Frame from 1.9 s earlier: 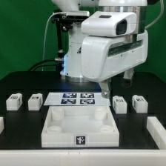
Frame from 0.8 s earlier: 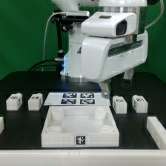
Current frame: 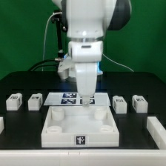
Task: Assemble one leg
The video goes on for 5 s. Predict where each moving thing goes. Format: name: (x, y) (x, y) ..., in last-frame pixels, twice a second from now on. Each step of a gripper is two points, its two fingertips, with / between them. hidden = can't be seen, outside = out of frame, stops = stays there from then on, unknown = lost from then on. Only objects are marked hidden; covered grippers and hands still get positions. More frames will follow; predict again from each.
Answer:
white square tabletop: (80, 127) (80, 127) (80, 127) (79, 127) (84, 128) (107, 133) (118, 136) (120, 136) stops
gripper: (89, 102)/(89, 93) (79, 116)/(79, 106) (79, 113)/(79, 109) (79, 112)/(79, 111) (80, 112)/(80, 111) (105, 119)/(105, 118) (115, 121)/(115, 120) (115, 123)/(113, 118) (116, 126)/(112, 116) (116, 115)/(116, 106) (135, 94)/(143, 89)

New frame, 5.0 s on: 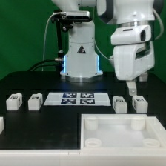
white table leg with tags: (140, 104) (140, 104) (140, 104) (140, 104) (140, 104) (140, 104) (140, 104) (141, 99) (142, 93) (142, 87) (142, 84)
gripper: (135, 94)/(143, 89) (131, 97)/(149, 92) (135, 99)/(159, 95) (134, 96)/(157, 93) (136, 95)/(159, 92) (134, 100)/(157, 97) (133, 105)/(155, 102) (139, 104)/(149, 103) (139, 104)/(149, 103) (138, 89)/(148, 87) (135, 78)/(146, 76)

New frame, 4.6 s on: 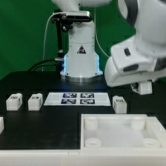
white table leg with tags: (142, 86) (142, 83) (142, 80) (143, 81) (147, 98) (148, 112) (155, 118) (154, 121) (154, 126) (152, 127) (152, 127)
gripper: (137, 85)/(148, 83) (133, 78)/(145, 76) (135, 69)/(148, 68) (135, 70)/(149, 69) (140, 83)/(155, 81) (139, 110)/(154, 108) (146, 113)/(161, 111) (145, 116)/(160, 114) (145, 121)/(160, 119) (143, 123)/(160, 120) (135, 125)/outside

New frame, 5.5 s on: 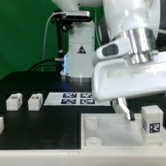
gripper: (135, 121)/outside (135, 115)/outside (137, 117)/outside (139, 123)/outside (146, 120)/(163, 117) (144, 119)/(160, 120) (144, 116)/(153, 120) (148, 114)/(157, 120) (139, 119)/outside (136, 123)/outside (144, 121)/(161, 120)

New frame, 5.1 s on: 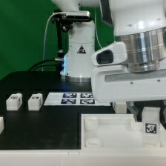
white table leg with tags: (151, 128) (152, 129) (153, 129) (154, 129) (154, 129) (153, 129) (152, 130) (154, 130) (154, 130) (153, 130) (152, 130)
gripper: (144, 121)/(160, 120) (146, 119)/(156, 122) (148, 118)/(157, 123) (139, 119)/outside (137, 123)/outside (146, 120)/(163, 118) (145, 118)/(158, 121) (150, 116)/(155, 121) (143, 116)/(165, 123) (135, 120)/outside (139, 122)/(165, 120)

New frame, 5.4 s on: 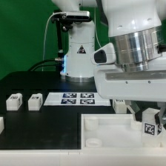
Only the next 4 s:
white square tabletop: (121, 136) (121, 136) (121, 136) (121, 136) (121, 136) (121, 136) (117, 134) (116, 134) (118, 136)
white table leg with tags: (152, 129) (153, 130) (154, 130) (153, 130) (153, 130) (154, 130) (147, 129) (146, 129) (150, 129)
gripper: (143, 121)/(158, 122) (146, 118)/(152, 123) (150, 119)/(150, 125) (146, 114)/(165, 124) (141, 116)/outside (145, 118)/outside (141, 117)/(158, 119) (138, 117)/(154, 119) (140, 108)/outside

